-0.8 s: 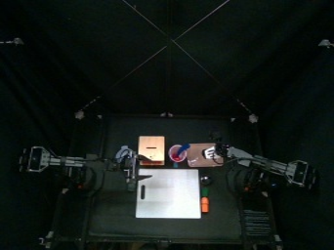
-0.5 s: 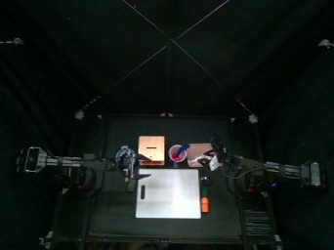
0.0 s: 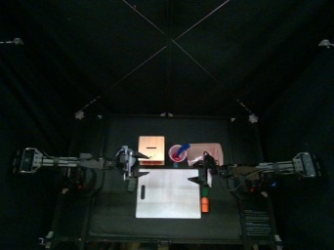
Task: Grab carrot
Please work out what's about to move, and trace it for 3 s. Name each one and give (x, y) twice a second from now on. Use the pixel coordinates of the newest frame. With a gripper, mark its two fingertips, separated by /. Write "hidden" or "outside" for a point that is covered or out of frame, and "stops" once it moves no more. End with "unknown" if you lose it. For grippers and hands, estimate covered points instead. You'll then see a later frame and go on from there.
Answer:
right gripper: (187, 178)/(189, 166) (188, 178)/(190, 167) (191, 179)/(194, 169) (201, 187)/(203, 178) (206, 199)/(202, 190) (206, 203)/(201, 195) (206, 206)/(201, 198)

